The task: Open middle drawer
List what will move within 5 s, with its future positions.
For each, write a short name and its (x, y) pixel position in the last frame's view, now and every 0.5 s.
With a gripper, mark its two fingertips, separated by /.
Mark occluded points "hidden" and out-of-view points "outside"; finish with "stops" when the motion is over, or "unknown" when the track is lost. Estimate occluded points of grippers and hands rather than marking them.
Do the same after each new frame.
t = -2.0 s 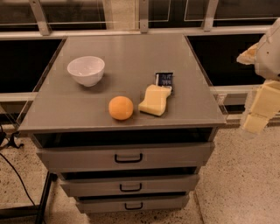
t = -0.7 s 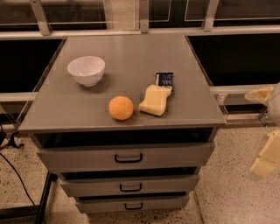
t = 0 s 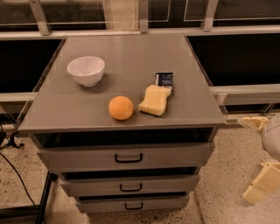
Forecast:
robot gripper: (238, 121)/(241, 203) (236, 126)/(239, 207) (237, 140)/(234, 220) (227, 164)/(227, 222) (222, 173)/(223, 222) (219, 176)/(219, 222) (210, 181)/(211, 222) (196, 186)/(197, 222) (189, 187)/(189, 222) (185, 186)/(185, 222) (181, 185)/(180, 222)

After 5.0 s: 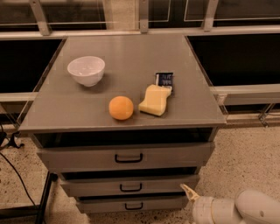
robot gripper: (181, 185)/(180, 222) (173, 181)/(172, 222) (170, 180)/(170, 222) (170, 178)/(169, 222) (168, 175)/(167, 222) (170, 171)/(167, 222) (171, 168)/(168, 219) (173, 169)/(169, 218) (173, 169)/(169, 218) (173, 169)/(168, 219) (172, 171)/(167, 221)

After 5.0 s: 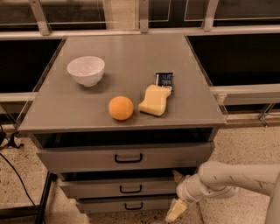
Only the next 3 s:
gray drawer with black handle: (130, 186) (129, 188) (129, 190) (129, 194) (129, 197) (128, 200) (128, 204)
robot gripper: (172, 171)/(167, 221) (171, 174)/(166, 222) (171, 177)/(167, 222) (172, 183)/(169, 222) (173, 188)/(172, 222) (174, 193)/(175, 222) (175, 200)/(180, 222)

